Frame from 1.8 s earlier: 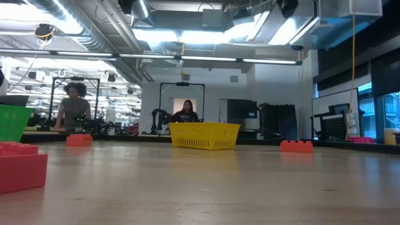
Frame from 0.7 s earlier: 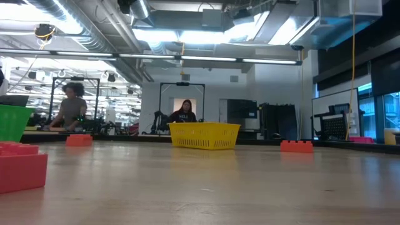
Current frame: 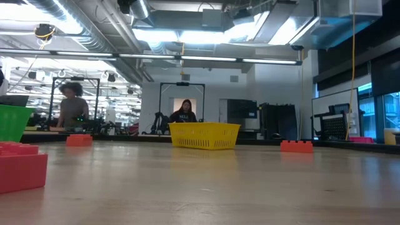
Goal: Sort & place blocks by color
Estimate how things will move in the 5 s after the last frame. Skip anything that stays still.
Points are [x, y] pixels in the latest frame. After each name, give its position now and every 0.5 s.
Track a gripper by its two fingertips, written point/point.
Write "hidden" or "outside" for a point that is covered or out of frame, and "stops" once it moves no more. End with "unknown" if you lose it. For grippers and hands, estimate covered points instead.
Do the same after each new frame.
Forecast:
robot's right gripper: outside outside [280, 2]/[282, 33] outside outside outside outside outside outside outside outside

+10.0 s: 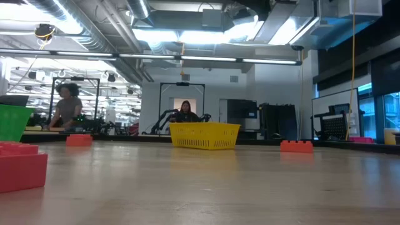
robot's left gripper: outside outside outside outside outside [195, 39]/[196, 33] [206, 47]/[207, 40] outside outside outside outside
robot's right gripper: outside outside outside outside outside outside outside outside/[217, 1] outside/[213, 5] outside/[205, 3] outside

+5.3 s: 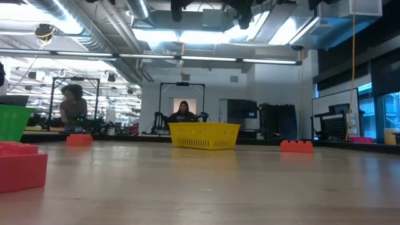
robot's right gripper: outside outside outside outside outside outside outside outside outside outside/[275, 7] outside

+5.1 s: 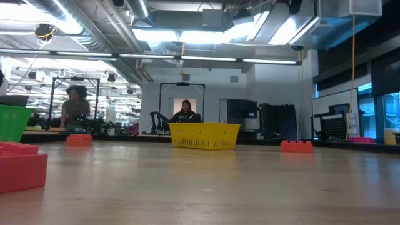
robot's left gripper: outside [150, 0]/outside [77, 108]/[94, 105] [72, 123]/[91, 121] [71, 131]/[91, 129] [69, 140]/[89, 139] [67, 144]/[87, 144] [79, 135]/[90, 134] [132, 65]/[136, 57] outside outside
robot's right gripper: outside outside outside outside outside outside outside/[256, 1] outside/[256, 3] outside/[256, 3] outside outside

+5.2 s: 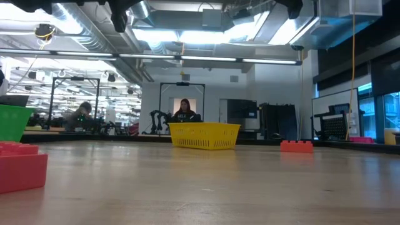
robot's right gripper: outside outside outside outside/[258, 11] outside/[258, 14] outside/[259, 14] outside/[259, 14] outside/[259, 14] outside/[258, 14] outside/[256, 3] outside/[256, 3]

